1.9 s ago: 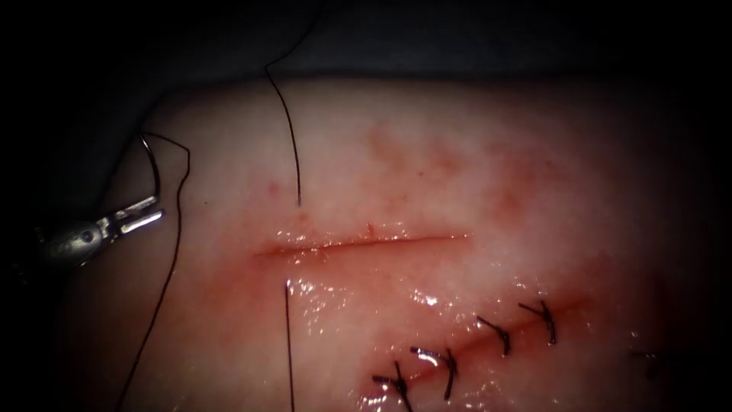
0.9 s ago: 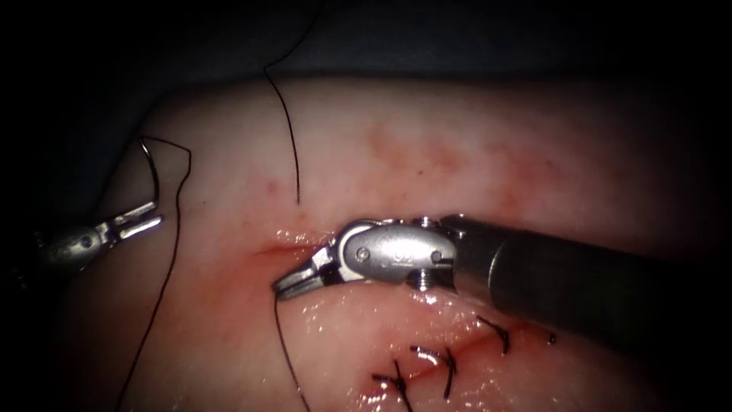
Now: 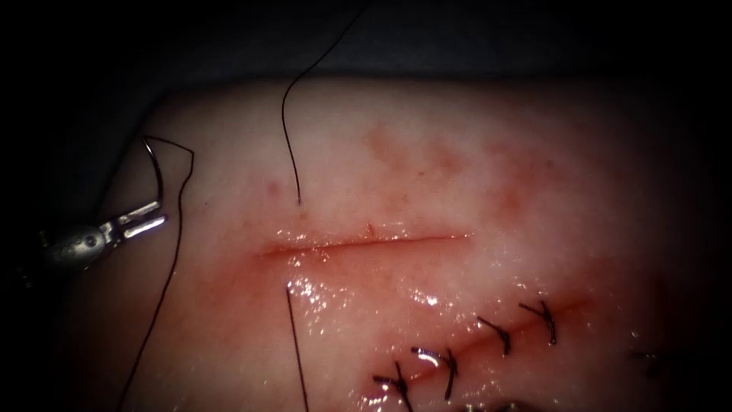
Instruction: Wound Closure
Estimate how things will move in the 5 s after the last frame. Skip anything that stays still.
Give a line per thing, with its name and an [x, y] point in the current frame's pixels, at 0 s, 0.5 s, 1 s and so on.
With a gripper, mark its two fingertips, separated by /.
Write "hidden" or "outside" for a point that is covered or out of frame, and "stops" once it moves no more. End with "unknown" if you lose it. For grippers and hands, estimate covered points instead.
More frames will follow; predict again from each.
black suture thread: [291, 303] [292, 303] [285, 308] [291, 311] [292, 314] [290, 315] [287, 315] [279, 319] [286, 321] [290, 323] [293, 323]
right gripper: outside [274, 267]/[313, 315] [272, 286]/[284, 303] [288, 363]/[295, 373] outside outside [256, 281]/[289, 319] [269, 300]/[276, 309] outside outside [259, 341]/[303, 376]

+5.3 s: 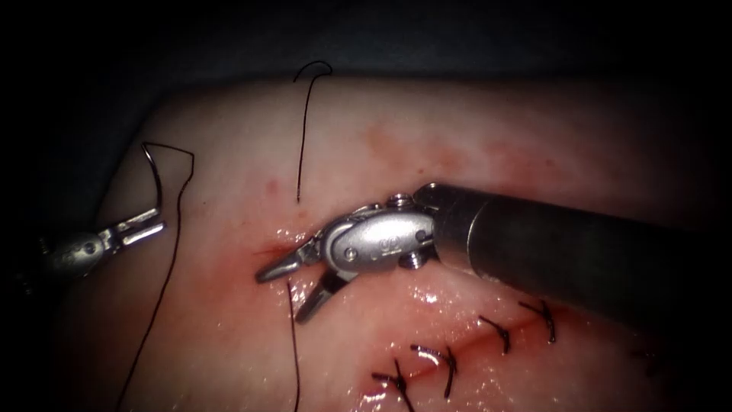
black suture thread: [294, 323] [281, 332] [285, 334] [289, 335] [296, 336] [307, 330] [338, 335] [340, 328] [314, 307] [289, 286] [289, 286]
right gripper: [256, 279]/[299, 322] [274, 319]/[281, 327] outside outside outside [296, 247]/[323, 308] [320, 249]/[353, 313] [344, 218]/[372, 275] [357, 164]/[371, 207] [369, 111]/[371, 140] [338, 120]/[339, 142]

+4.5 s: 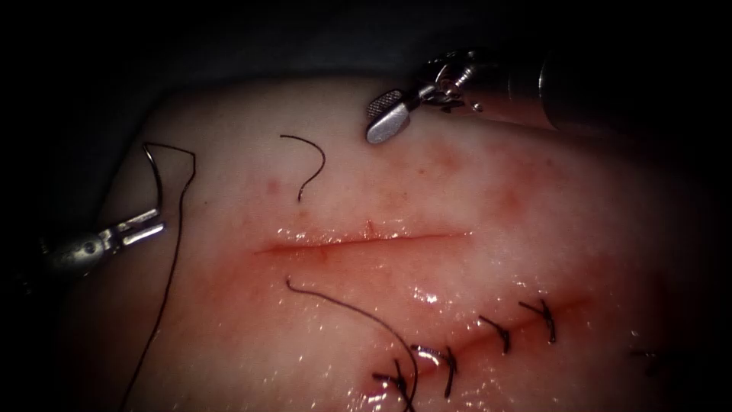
curved suture needle: [159, 184] [158, 186] [157, 188] [158, 186] [168, 170] [179, 154] [188, 138] [191, 127] [176, 146] stops
left gripper: [158, 212]/[164, 228] [157, 213]/[162, 229] [155, 215]/[161, 231] [157, 213]/[162, 229] [167, 195]/[173, 211] [178, 178]/[184, 193] [188, 160]/[195, 175] [198, 141]/[207, 159] [137, 152]/[171, 200] [127, 176]/[170, 259] [243, 239]/[269, 322]
right gripper: [369, 111]/[371, 140] [338, 120]/[339, 142] [307, 130]/[308, 145] [283, 134]/[283, 147] [283, 115]/[288, 144] [283, 96]/[293, 141] [290, 79]/[303, 136] [323, 66]/[339, 121] [338, 72]/[355, 127] [353, 79]/[371, 133] [374, 85]/[392, 138]

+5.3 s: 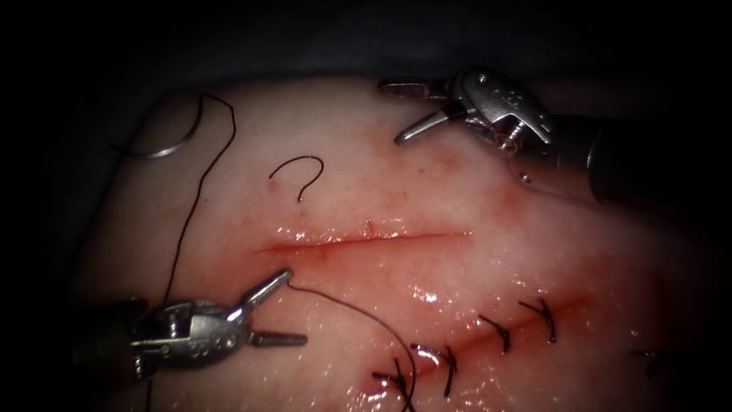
black suture thread: [289, 286] [289, 286] [291, 288] [292, 287] [292, 286] [292, 286] [292, 286] [292, 286] [290, 285] [269, 265] [253, 254]
left gripper: [291, 271]/[307, 341] [366, 335]/[369, 383] [407, 361]/[399, 402] [420, 382]/[416, 399] [393, 374]/[386, 402] [373, 371]/[361, 409] [391, 377]/[377, 410] [422, 371]/[409, 410] [437, 385]/[435, 392] [368, 337]/[367, 346] [333, 308]/[333, 318]
right gripper: [379, 87]/[396, 141] [377, 93]/[395, 146] [377, 98]/[395, 152] [376, 105]/[395, 159] [374, 109]/[393, 163] [372, 111]/[390, 165] [370, 113]/[388, 167] [369, 116]/[387, 169] [369, 121]/[386, 174] [353, 167]/[374, 228] [303, 210]/[322, 276]

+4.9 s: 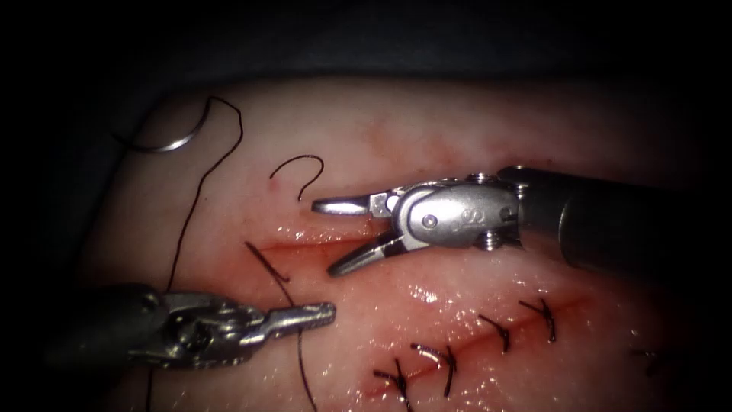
black suture thread: [256, 253] [242, 261] [231, 265] [238, 260] [245, 259] [253, 257] [258, 255] [258, 254] [258, 254] [242, 262] [223, 256]
left gripper: [334, 308]/[334, 318] [330, 307]/[330, 318] [326, 308]/[326, 319] [320, 316]/[320, 332] [322, 304]/[323, 351] [336, 311]/[329, 362] [352, 335]/[334, 372] [343, 369]/[321, 396] [323, 387]/[314, 401] [246, 348]/[246, 356] [167, 308]/[169, 317]
right gripper: [312, 206]/[331, 272] [267, 226]/[289, 290] [229, 243]/[252, 301] [233, 245]/[248, 288] [273, 238]/[280, 260] [296, 220]/[299, 233] [304, 198]/[307, 211] [303, 196]/[307, 208] [303, 199]/[307, 211] [311, 195]/[324, 241] [333, 174]/[341, 208]

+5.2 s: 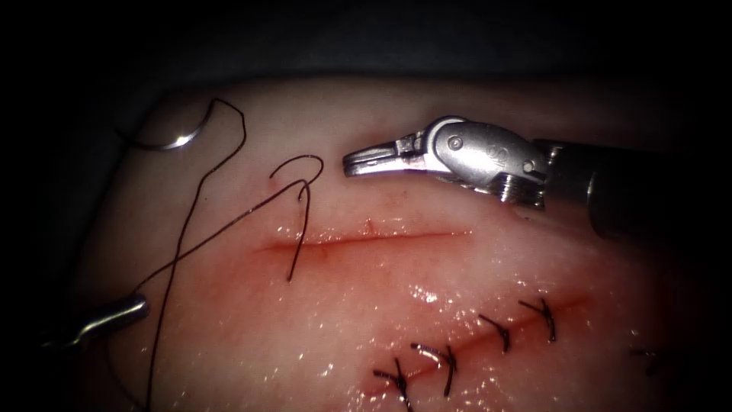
black suture thread: [217, 250] [222, 242] [234, 242] [237, 252] [238, 253] [235, 257] [236, 257] [238, 256] [239, 259] [239, 254] [238, 252]
left gripper: [145, 301]/[148, 310] [172, 231]/[176, 241] [235, 191]/[239, 200] [278, 244]/[282, 253] [295, 298]/[297, 308] [263, 239]/[267, 250] [255, 195]/[258, 205] [270, 209]/[272, 216] [279, 241]/[281, 247] [295, 253]/[297, 262] [294, 245]/[297, 254]
right gripper: [344, 161]/[345, 173] [276, 196]/[279, 207] [239, 212]/[246, 232] [217, 178]/[233, 237] [226, 186]/[240, 248] [230, 221]/[245, 282] [231, 238]/[248, 301] [246, 228]/[262, 288] [264, 215]/[258, 257] [277, 174]/[254, 225] [274, 173]/[247, 215]

